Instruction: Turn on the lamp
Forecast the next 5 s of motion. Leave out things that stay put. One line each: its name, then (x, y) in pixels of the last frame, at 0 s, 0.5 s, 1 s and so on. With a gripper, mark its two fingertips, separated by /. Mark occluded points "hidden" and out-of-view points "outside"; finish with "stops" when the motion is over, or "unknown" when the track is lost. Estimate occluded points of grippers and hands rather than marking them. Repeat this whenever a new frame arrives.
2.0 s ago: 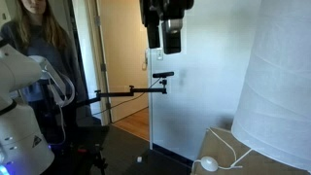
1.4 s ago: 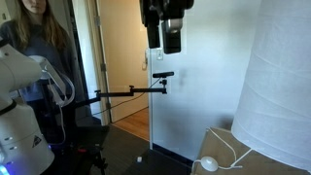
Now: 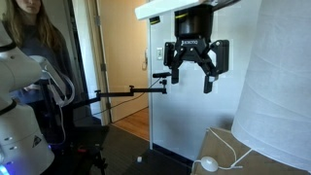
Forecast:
gripper: (207, 91)/(177, 83) (208, 96)/(175, 91) (203, 96)/(173, 92) (192, 96)/(165, 90) (193, 96)/(165, 90) (189, 107)/(164, 99) (188, 115)/(167, 109) (197, 122)/(177, 119) (203, 129)/(183, 127) (205, 137)/(185, 135) (208, 142)/(192, 140)

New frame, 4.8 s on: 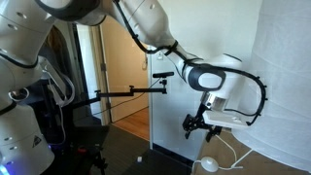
gripper: (207, 140)/(188, 138) (208, 145)/(197, 143) (204, 145)/(204, 145) (203, 144)/(202, 144) (205, 145)/(204, 145) (205, 144)/(205, 144) (205, 148)/(204, 148) (205, 149)/(204, 148) (205, 151)/(204, 151) (203, 150)/(202, 150) (209, 152)/(208, 152)

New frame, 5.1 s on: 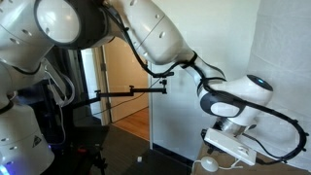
gripper: (210, 152)/(210, 152) (212, 153)/(211, 153) (212, 153)/(211, 153) (212, 153)/(211, 153) (212, 153)/(211, 153) (212, 153)/(211, 153) (212, 155)/(211, 155) (210, 160)/(209, 159) (203, 159)/(202, 158) (203, 158)/(202, 157) (204, 156)/(204, 156)

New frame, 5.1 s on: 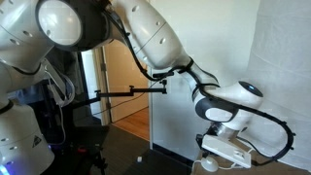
gripper: (205, 156)/(205, 156) (209, 157)/(208, 157) (212, 158)/(211, 157) (211, 154)/(210, 154) (214, 154)/(213, 153) (213, 156)/(212, 156) (213, 158)/(212, 158) (210, 160)/(210, 160) stops

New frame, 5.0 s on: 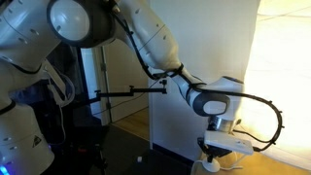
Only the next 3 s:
gripper: (210, 161)/(210, 161) (210, 163)/(209, 163) (209, 165)/(209, 164) (210, 165)/(209, 164) (215, 159)/(214, 159) (220, 150)/(219, 150) (220, 162)/(219, 162)

